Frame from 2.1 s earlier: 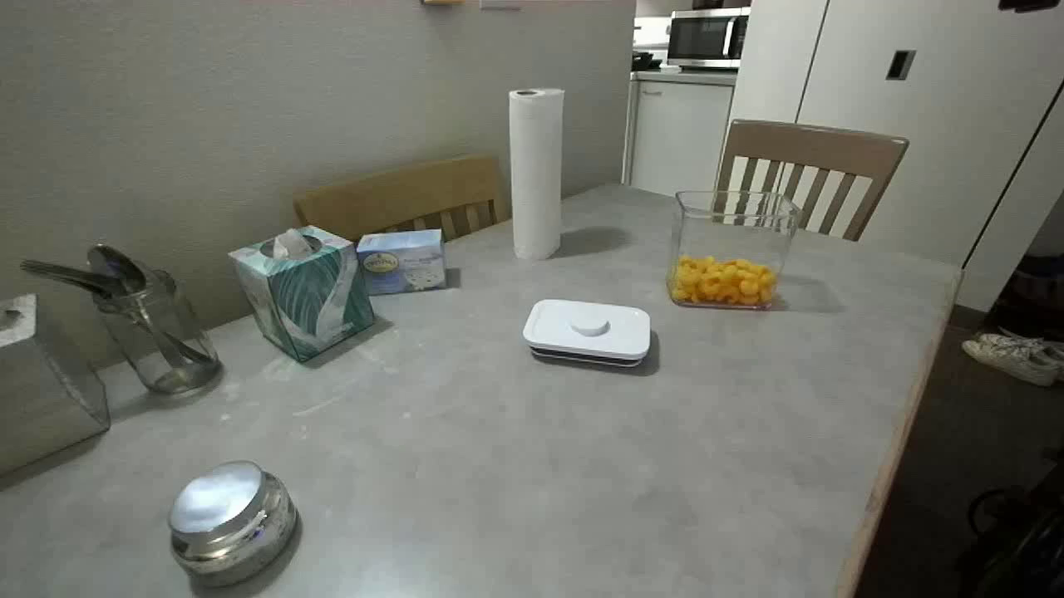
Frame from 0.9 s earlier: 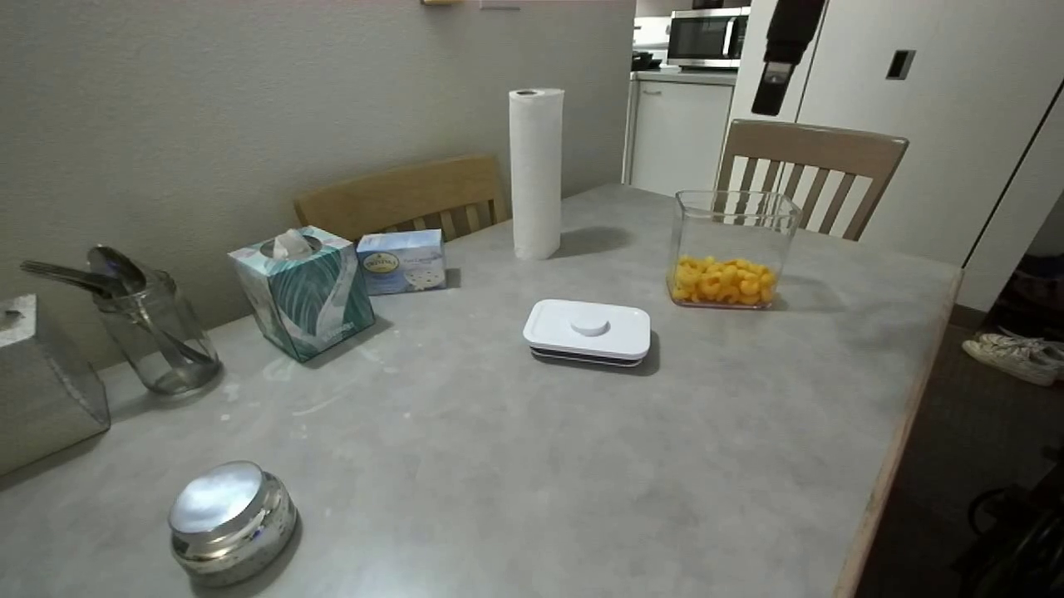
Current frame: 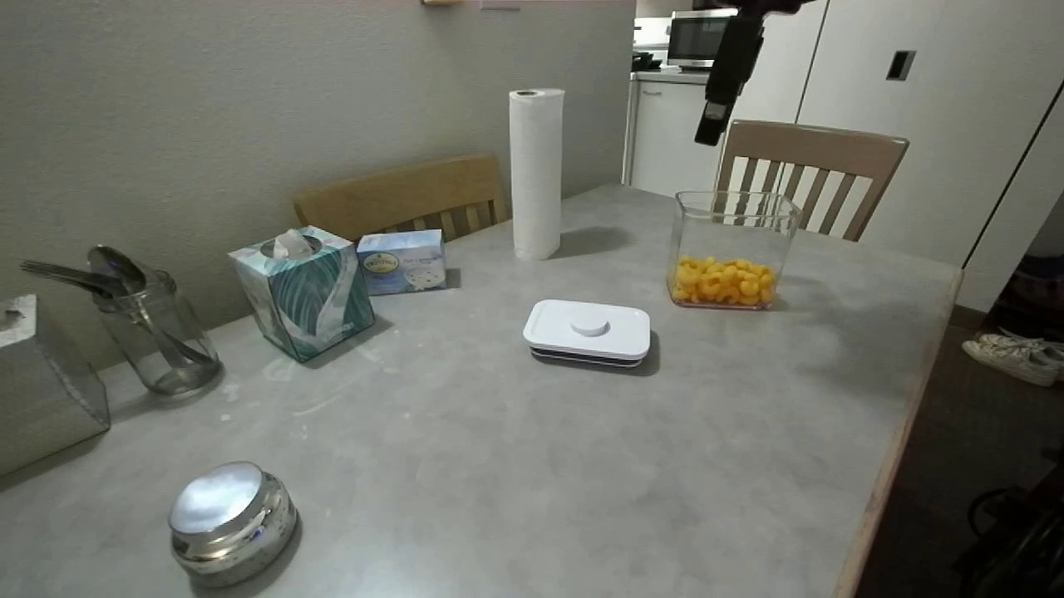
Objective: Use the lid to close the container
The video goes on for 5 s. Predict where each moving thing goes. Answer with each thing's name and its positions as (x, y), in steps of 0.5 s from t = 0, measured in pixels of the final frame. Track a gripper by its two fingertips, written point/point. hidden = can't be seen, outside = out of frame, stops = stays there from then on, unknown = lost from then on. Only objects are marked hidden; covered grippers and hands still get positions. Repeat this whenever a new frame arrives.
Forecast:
white rectangular lid: (587, 334) (587, 334) (587, 334) (587, 334) (587, 334) (587, 334) (587, 334) (584, 337) (586, 286) (590, 222) (680, 169)
gripper: (714, 128)/(707, 142) (632, 171)/(630, 199) (595, 220)/(594, 249) (589, 249)/(587, 277) (590, 260)/(587, 289) (588, 307)/(587, 339) (593, 306)/(591, 338) (591, 317)/(590, 337) (571, 289)/(570, 308) (591, 204)/(597, 218) (674, 154)/(691, 160)

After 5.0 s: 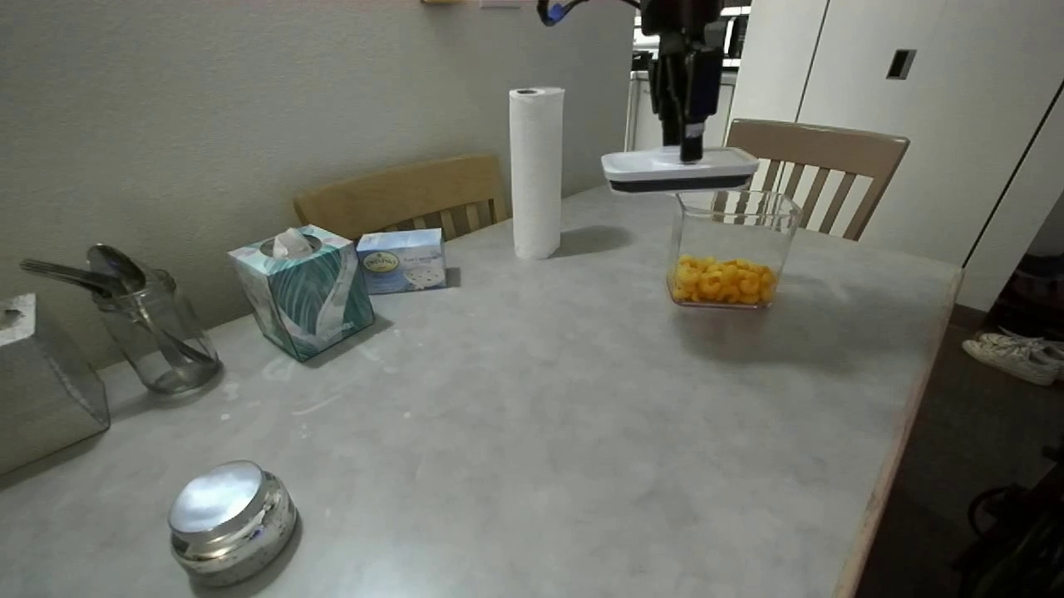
white rectangular lid: (680, 169) (767, 173) (767, 182) (726, 189) (718, 188) (720, 191) (729, 198) (737, 200) (756, 205) (779, 209) (781, 216)
clear container with orange snacks: (730, 251) (730, 251) (730, 251) (729, 251) (726, 251) (728, 251) (734, 254) (739, 257) (753, 261) (769, 266) (770, 271)
gripper: (674, 154)/(691, 160) (771, 161)/(797, 163) (759, 161)/(780, 168) (717, 173)/(734, 185) (713, 173)/(728, 186) (715, 179)/(729, 192) (722, 183)/(737, 196) (730, 184)/(747, 197) (751, 189)/(772, 200) (776, 191)/(800, 200) (770, 195)/(799, 202)

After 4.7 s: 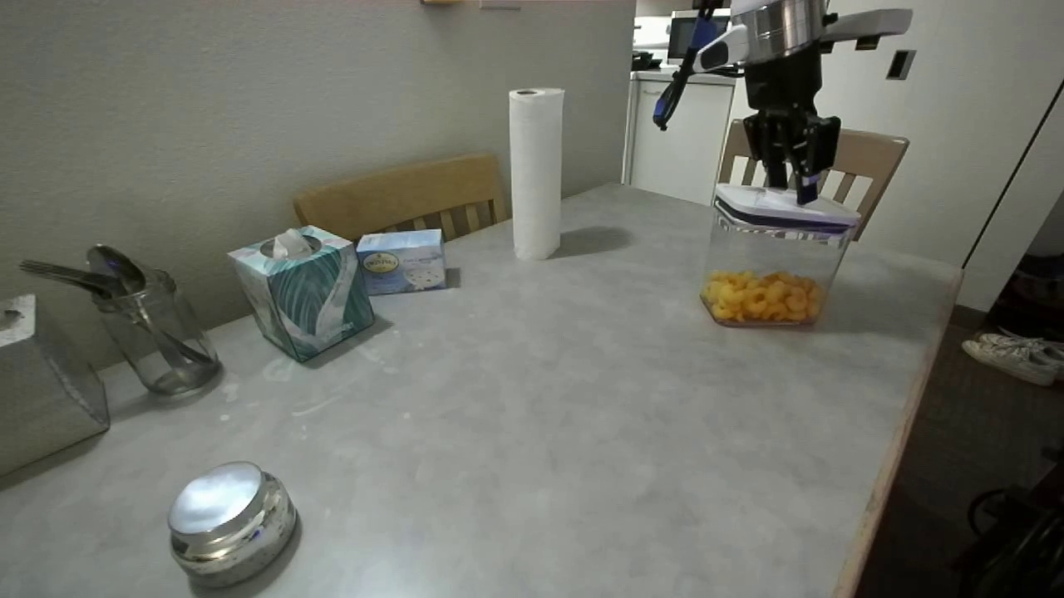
white rectangular lid: (786, 211) (776, 220) (772, 221) (754, 226) (731, 230) (707, 233) stops
clear container with orange snacks: (775, 267) (766, 275) (763, 276) (745, 279) (722, 283) (700, 287) stops
gripper: (778, 192)/(804, 201) (764, 206)/(794, 211) (758, 204)/(788, 208) (753, 206)/(775, 214) (718, 211)/(723, 227) (708, 191)/(695, 225) (714, 164)/(696, 196) (681, 200)/(674, 210) (677, 212)/(677, 213) (678, 199)/(678, 199) (684, 214)/(683, 214)

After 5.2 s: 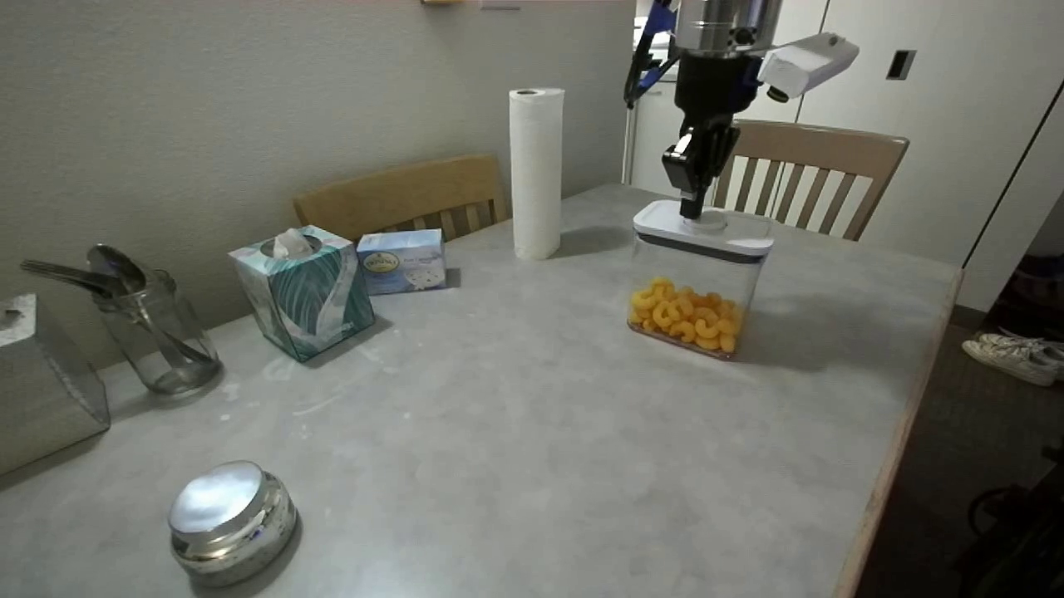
gripper: (688, 214)/(688, 215) (696, 222)/(696, 222) (696, 219)/(696, 219) (700, 186)/(684, 193) (691, 172)/(676, 179) (691, 193)/(691, 193) (731, 201)/(731, 201) (753, 199)/(753, 199) (728, 205)/(728, 205) (713, 214)/(713, 214) (705, 219)/(704, 219)

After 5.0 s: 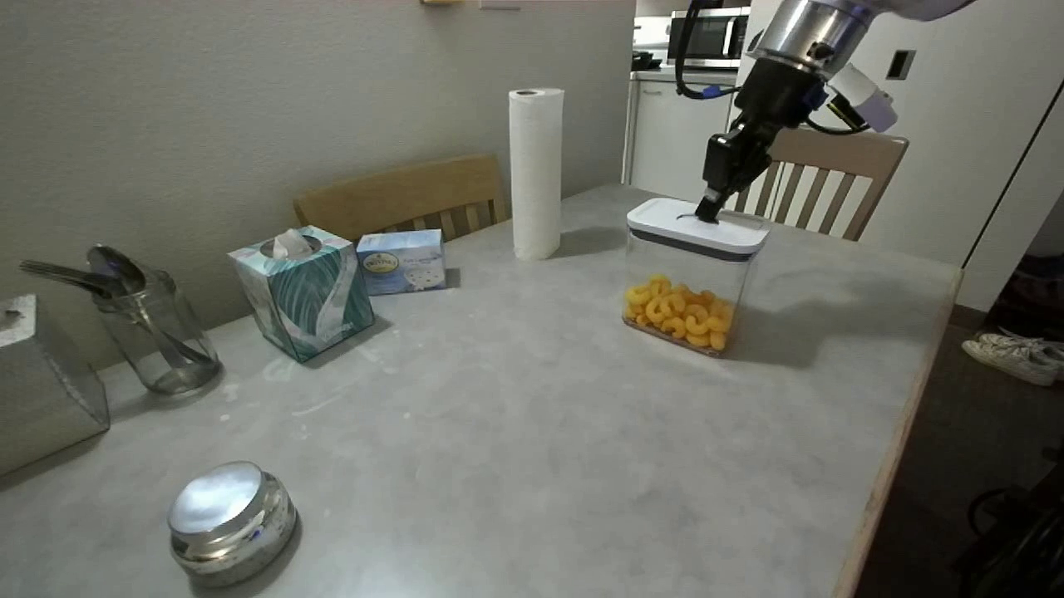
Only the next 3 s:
gripper: (705, 219)/(704, 219) (706, 216)/(706, 216) (696, 172)/(696, 173) (691, 154)/(690, 155) (682, 154)/(667, 164) (657, 176)/(631, 187) (646, 190)/(619, 199)

